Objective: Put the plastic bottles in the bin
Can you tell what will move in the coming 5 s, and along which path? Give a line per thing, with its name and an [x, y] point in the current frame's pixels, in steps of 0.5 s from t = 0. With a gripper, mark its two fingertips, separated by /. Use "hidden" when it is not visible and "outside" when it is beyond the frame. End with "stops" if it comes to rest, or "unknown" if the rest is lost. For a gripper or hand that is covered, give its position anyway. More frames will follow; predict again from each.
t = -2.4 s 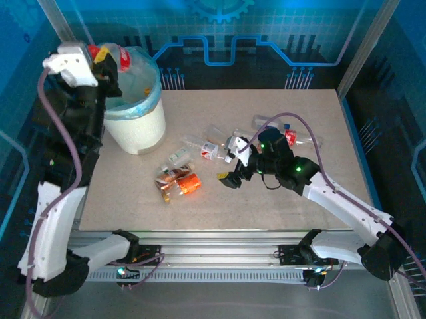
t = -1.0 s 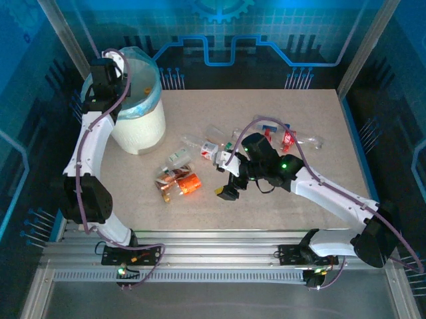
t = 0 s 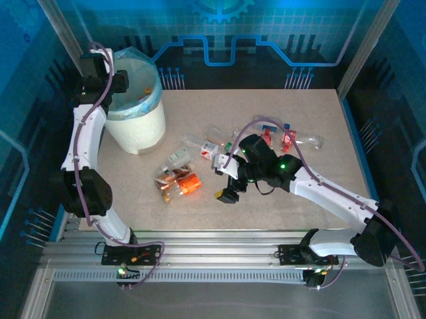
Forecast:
clear cola bottle with red label: [296, 139] [296, 139] [296, 139] [296, 139] [296, 139] [296, 137] [294, 138] [291, 144] [288, 146] stops
robot's left gripper: [105, 77]/[121, 76] [125, 59]/[143, 61] [229, 130]/[240, 144] [250, 169]/[256, 186] [247, 170]/[254, 188] stops
robot's right gripper: [216, 194]/[220, 168] [245, 150]/[262, 134] [286, 129]/[308, 123] [290, 133]/[311, 132] [288, 142]/[308, 140] [288, 138]/[308, 133] [286, 144]/[305, 137] [284, 153]/[300, 146] [286, 154]/[298, 149] [284, 160]/[298, 154] [287, 163]/[296, 160]

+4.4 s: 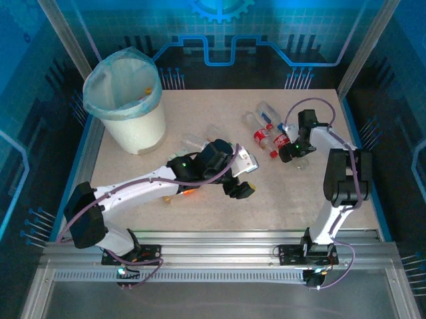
clear cola bottle with red label: [288, 146] [288, 148] [271, 138] [247, 131] [216, 136] [214, 136] [175, 101] [121, 68] [117, 88] [116, 103] [121, 102]
robot's left gripper: [246, 170]/[254, 188] [246, 171]/[253, 189] [244, 168]/[252, 185] [209, 120]/[222, 128] [200, 109]/[205, 112] [199, 108]/[202, 110] [144, 74]/[150, 73] [85, 39]/[96, 38] [97, 62]/[107, 62] [98, 77]/[108, 77] [102, 78]/[111, 77]
robot's right gripper: [284, 158]/[300, 151] [286, 162]/[295, 159] [287, 155]/[297, 152] [240, 152]/[247, 144] [218, 155]/[223, 146] [216, 158]/[223, 143] [213, 147]/[228, 124] [219, 151]/[234, 127] [221, 159]/[236, 134] [217, 166]/[230, 141] [211, 168]/[224, 143]

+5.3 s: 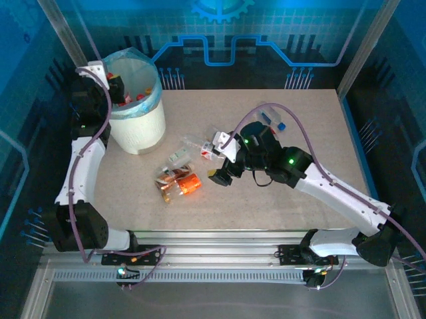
clear cola bottle with red label: [264, 132] [264, 132] [264, 132] [264, 132] [264, 132] [263, 132] [261, 131] [260, 128] [236, 131] [219, 140] [216, 143]
robot's left gripper: [107, 78]/[116, 77] [111, 91]/[125, 90] [105, 89]/[122, 85] [141, 85]/[159, 88] [199, 138]/[213, 145] [200, 144]/[215, 150] [197, 142]/[213, 148] [194, 140]/[212, 146] [192, 125]/[209, 123] [198, 124]/[212, 120] [198, 123]/[210, 120]
robot's right gripper: [210, 171]/[222, 145] [205, 173]/[215, 146] [200, 171]/[211, 145] [239, 128]/[260, 117] [259, 131]/[278, 125] [259, 141]/[274, 137] [260, 140]/[271, 137] [260, 138]/[270, 136] [239, 141]/[247, 136] [221, 155]/[227, 149] [219, 157]/[225, 150]

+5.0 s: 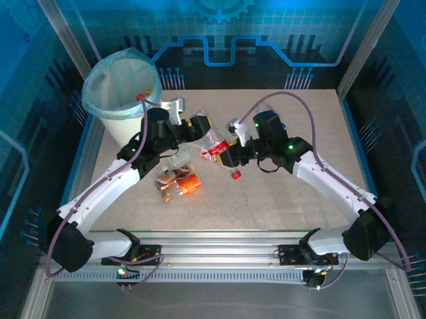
clear cola bottle with red label: [216, 143] [216, 143] [208, 140] [179, 104] [134, 70] [110, 70] [124, 91] [129, 96] [129, 98] [132, 101] [132, 103]
robot's left gripper: [198, 123]/[210, 120] [198, 124]/[208, 121] [191, 123]/[201, 120] [161, 85]/[174, 84] [101, 47]/[118, 44] [83, 60]/[98, 55] [110, 85]/[123, 82] [113, 81]/[130, 81] [120, 81]/[129, 80] [134, 93]/[139, 92] [135, 96]/[141, 95]
robot's right gripper: [219, 157]/[225, 150] [218, 157]/[225, 151] [214, 161]/[228, 148] [224, 150]/[242, 135] [226, 149]/[245, 135] [227, 150]/[247, 135] [220, 151]/[239, 136] [213, 153]/[231, 137] [211, 153]/[229, 138] stops

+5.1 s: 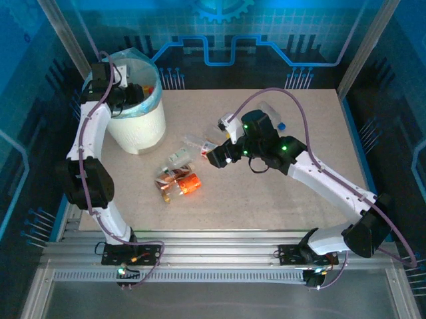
robot's left gripper: [134, 95]/[141, 93] [111, 70]/[123, 69] [154, 132]/[165, 136] [157, 157]/[169, 160] [153, 156]/[166, 159] [154, 157]/[167, 159] [154, 157]/[167, 158] [153, 156]/[165, 157] [151, 156]/[164, 156] [151, 156]/[164, 156] [148, 147]/[163, 147]
robot's right gripper: [209, 153]/[227, 138] [209, 153]/[227, 137] [206, 159]/[222, 142] [215, 154]/[224, 146] [217, 161]/[226, 154] [219, 164]/[225, 158] [222, 166]/[227, 162] [224, 172]/[230, 167] [222, 174]/[229, 168] [224, 175]/[229, 170] [228, 170]/[233, 166]

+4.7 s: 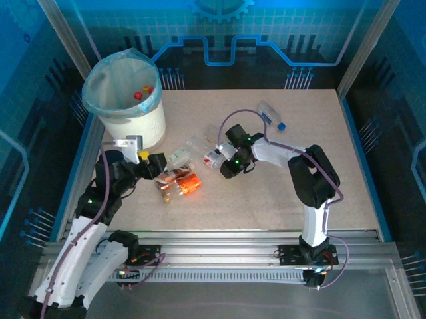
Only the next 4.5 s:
clear bottle with red and white label and white cap: [208, 155] [214, 143] [206, 132] [194, 145] [159, 113] [124, 81] [111, 74] [112, 82] [114, 94] [117, 105]
robot's left gripper: [149, 153]/[164, 153] [152, 144]/[169, 143] [169, 135]/[181, 130] [172, 131]/[182, 127] [168, 130]/[175, 128] [109, 74]/[125, 70] [87, 57]/[105, 54] [90, 60]/[111, 59] [97, 69]/[119, 69] [101, 71]/[117, 69]
robot's right gripper: [225, 174]/[229, 170] [230, 167]/[235, 163] [223, 161]/[227, 156] [214, 172]/[217, 166] [208, 175]/[213, 163] [205, 167]/[218, 145] [205, 167]/[218, 144] [205, 168]/[217, 146] [204, 171]/[216, 148] [201, 169]/[215, 148]

